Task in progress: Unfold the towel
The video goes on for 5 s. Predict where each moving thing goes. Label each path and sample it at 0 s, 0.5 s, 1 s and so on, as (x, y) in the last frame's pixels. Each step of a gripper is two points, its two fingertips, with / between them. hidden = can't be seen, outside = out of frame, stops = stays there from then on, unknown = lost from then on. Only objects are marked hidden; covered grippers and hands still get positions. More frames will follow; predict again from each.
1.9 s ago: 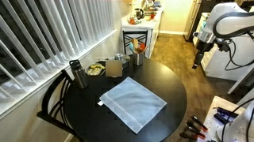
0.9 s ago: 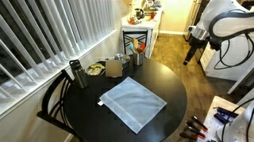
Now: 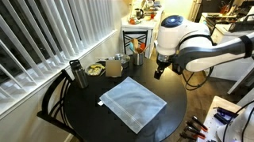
gripper: (165, 67)/(158, 78) (163, 69)/(157, 79) (157, 72)/(149, 82) (141, 82)/(131, 90) (129, 90)/(119, 99) (125, 97)/(118, 107) (122, 100)/(115, 112) (122, 102)/(116, 114) (121, 103)/(115, 115) (122, 104)/(115, 114) (123, 102)/(116, 112)

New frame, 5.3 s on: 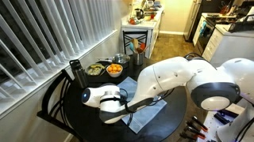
light blue towel: (133, 104) (133, 104) (133, 104) (133, 104) (134, 104) (134, 104) (134, 103) (135, 103) (135, 102) (136, 102) (137, 100)
gripper: (124, 100)/(117, 110) (123, 100)/(115, 109) (121, 100)/(114, 109) (120, 103)/(117, 108) (118, 105)/(117, 105) (118, 102)/(118, 103) (121, 96)/(121, 96) (131, 88)/(131, 89) (141, 82)/(141, 83) (142, 82)/(142, 82) (148, 73)/(148, 73)

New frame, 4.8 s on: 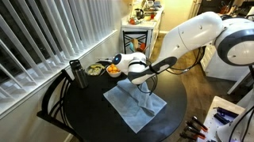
light blue towel: (136, 101) (138, 97) (140, 95) (142, 94) (143, 94) stops
gripper: (144, 79)/(144, 80) (154, 65)/(154, 65) (158, 62)/(158, 63) (164, 64)/(164, 64) (170, 62)/(170, 62) (172, 61)/(169, 65) (171, 61)/(164, 67) (171, 68)/(163, 71) (172, 69)/(164, 72) (172, 69)/(164, 72) (170, 73)/(161, 74)

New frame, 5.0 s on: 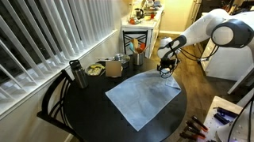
gripper: (170, 73)/(161, 74) (173, 75)/(164, 75) (174, 79)/(165, 80) (174, 79)/(165, 80) (174, 78)/(165, 79) (177, 82)/(167, 82) (176, 83)/(166, 84) (178, 83)/(168, 84) (180, 82)/(170, 85) (183, 83)/(174, 86) (185, 84)/(175, 86)

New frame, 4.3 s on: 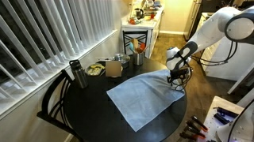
gripper: (182, 83)/(172, 85) (185, 84)/(175, 86) (182, 84)/(173, 87) (180, 85)/(171, 87) (179, 85)/(170, 88) (179, 86)/(170, 88) (181, 86)/(171, 88) (183, 85)/(174, 88) (185, 84)/(176, 87) (187, 83)/(177, 86) (192, 82)/(182, 86)

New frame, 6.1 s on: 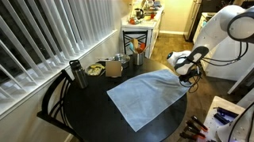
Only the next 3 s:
gripper: (201, 78)/(191, 83) (200, 77)/(189, 81) (202, 81)/(192, 85) (201, 81)/(191, 85) (195, 77)/(184, 79) (188, 73)/(177, 73) (182, 72)/(172, 72)

